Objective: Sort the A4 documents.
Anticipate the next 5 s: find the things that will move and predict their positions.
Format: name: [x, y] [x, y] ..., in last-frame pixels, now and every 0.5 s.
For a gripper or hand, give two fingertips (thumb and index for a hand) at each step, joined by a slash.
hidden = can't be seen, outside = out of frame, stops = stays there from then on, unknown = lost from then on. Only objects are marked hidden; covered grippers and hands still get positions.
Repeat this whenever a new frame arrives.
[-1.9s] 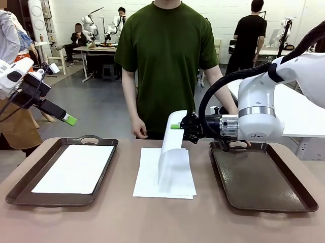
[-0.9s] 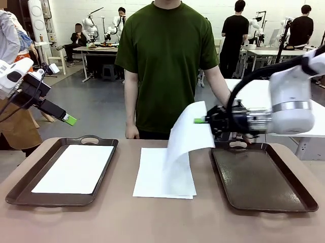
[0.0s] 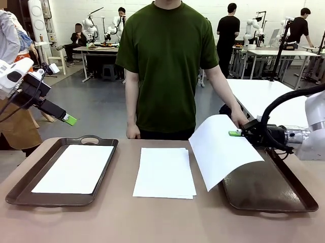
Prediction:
white A4 sheet: [221, 148] [233, 158] [241, 166] [248, 172] [252, 173] [251, 170] [254, 169] [255, 172] stops
hand on the right: [238, 129]/[252, 134] [242, 132]/[254, 137] [242, 134]/[258, 138] [242, 134]/[258, 139] [242, 134]/[258, 140] [242, 134]/[258, 140] [241, 133]/[258, 139] [239, 130]/[253, 134] [227, 130]/[236, 132] [200, 136]/[203, 139] [194, 138]/[197, 140]
robot's right gripper: [228, 134]/[228, 133] [236, 148]/[236, 148] [248, 154]/[248, 154] [256, 163]/[256, 163] [262, 165]/[262, 165] [261, 164]/[258, 161] [271, 163]/[262, 157] [282, 162]/[269, 158] [285, 161]/[270, 156] stops

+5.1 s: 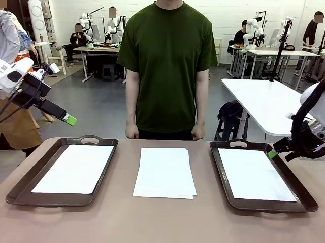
white A4 sheet: [165, 171] [165, 171] [165, 171] [165, 171] [165, 171] [165, 171] [165, 171] [164, 170] [163, 169] [162, 167] [158, 155]
hand on the left: [137, 138]/[134, 139] [137, 138]/[133, 139] [137, 138]/[133, 139] [137, 138]/[133, 139] [137, 138]/[134, 139] [138, 138]/[134, 139] [139, 138]/[135, 139] [144, 146]/[136, 148] [148, 150]/[137, 153] [147, 147]/[138, 150] [139, 135]/[138, 138]
hand on the right: [193, 138]/[197, 140] [193, 138]/[196, 140] [193, 138]/[196, 140] [193, 138]/[196, 140] [193, 138]/[196, 140] [193, 138]/[196, 140] [193, 138]/[196, 140] [184, 138]/[189, 146] [177, 138]/[185, 148] [175, 136]/[183, 146] [174, 129]/[183, 139]
robot's right gripper: [285, 161]/[270, 156] [290, 156]/[274, 152] [301, 122]/[294, 120] [290, 116]/[294, 121] [284, 124]/[288, 132] stops

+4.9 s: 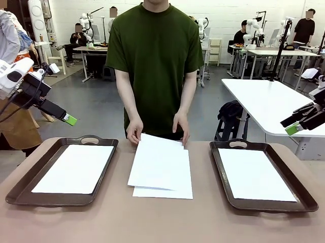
white A4 sheet: [158, 162] [154, 129] [161, 140] [160, 136] [153, 131] [152, 127] [154, 124] [155, 121] [156, 118] stops
hand on the left: [139, 139]/[139, 143] [136, 116]/[134, 119] [140, 122]/[140, 125] [143, 125]/[138, 128] [136, 123]/[129, 126] [136, 120]/[129, 122] [139, 117]/[131, 119] [141, 114]/[134, 116] stops
hand on the right: [174, 132]/[183, 143] [174, 120]/[181, 123] [175, 118]/[182, 121] [178, 114]/[184, 119] [216, 128]/[231, 134] [226, 132]/[242, 139] stops
robot's right gripper: [282, 126]/[286, 132] [282, 126]/[286, 132] [282, 126]/[286, 132] [282, 126]/[286, 132] [282, 126]/[286, 132] [282, 126]/[286, 132] [282, 126]/[286, 132] [282, 126]/[286, 132] [258, 127]/[259, 127] [214, 140]/[213, 129] [189, 132]/[181, 116]

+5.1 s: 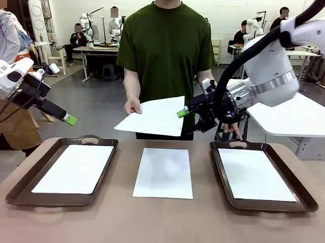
white A4 sheet: [156, 117] [157, 118] [158, 117] [159, 116] [159, 116] [159, 118] [159, 121] [159, 123] [160, 124] [169, 123] [203, 123]
hand on the left: [141, 113]/[133, 115] [142, 113]/[134, 115] [143, 113]/[135, 115] [143, 112]/[135, 114] [143, 112]/[135, 114] [143, 112]/[135, 114] [141, 116]/[135, 119] [137, 127]/[134, 130] [134, 137]/[130, 139] [136, 137]/[132, 139] [138, 138]/[134, 139]
robot's right gripper: [185, 132]/[177, 116] [180, 126]/[172, 108] [179, 127]/[173, 107] [175, 128]/[173, 111] [173, 123]/[172, 117] [173, 120]/[173, 119] [171, 119]/[171, 119] [173, 119]/[173, 119] [173, 119]/[173, 119] [178, 118]/[178, 118] [218, 120]/[218, 120]

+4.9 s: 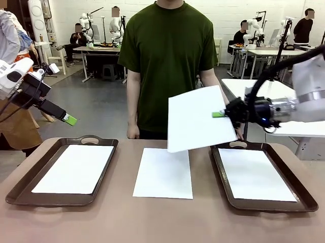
white A4 sheet: [199, 119] [218, 137] [234, 153] [242, 160] [250, 166] [255, 171] [255, 172] [256, 174] stops
hand on the right: [227, 133]/[243, 140] [228, 132]/[243, 140] [229, 131]/[244, 139] [229, 131]/[244, 139] [229, 131]/[244, 139] [229, 131]/[244, 139] [229, 131]/[244, 139] [215, 124]/[225, 129] [201, 129]/[205, 131] [194, 137]/[197, 140] [194, 138]/[197, 140]
robot's right gripper: [210, 115]/[210, 115] [233, 140]/[233, 140] [245, 149]/[245, 148] [254, 156]/[254, 156] [263, 164]/[263, 164] [267, 166]/[265, 162] [274, 166]/[265, 157] [286, 168]/[271, 159] stops

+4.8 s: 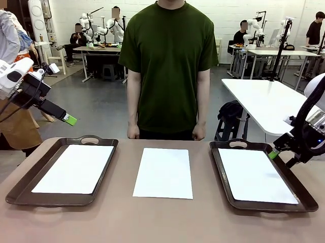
white A4 sheet: [165, 173] [165, 173] [165, 173] [165, 173] [165, 173] [165, 173] [165, 173] [166, 172] [164, 163] [151, 128] [152, 130]
hand on the left: [138, 138]/[135, 139] [138, 138]/[135, 139] [138, 138]/[135, 139] [138, 138]/[135, 139] [138, 138]/[135, 139] [139, 138]/[135, 139] [142, 141]/[137, 142] [146, 145]/[140, 146] [147, 142]/[140, 144] [138, 119]/[130, 121] [138, 119]/[131, 121]
hand on the right: [194, 138]/[197, 140] [194, 138]/[197, 140] [194, 138]/[197, 140] [194, 138]/[197, 140] [194, 138]/[197, 140] [192, 138]/[195, 140] [189, 138]/[193, 143] [185, 138]/[191, 148] [180, 135]/[188, 146] [173, 121]/[180, 124] [172, 120]/[179, 123]
robot's right gripper: [286, 167]/[270, 158] [286, 167]/[270, 158] [282, 139]/[274, 134] [274, 116]/[276, 117] [275, 115]/[280, 117] stops

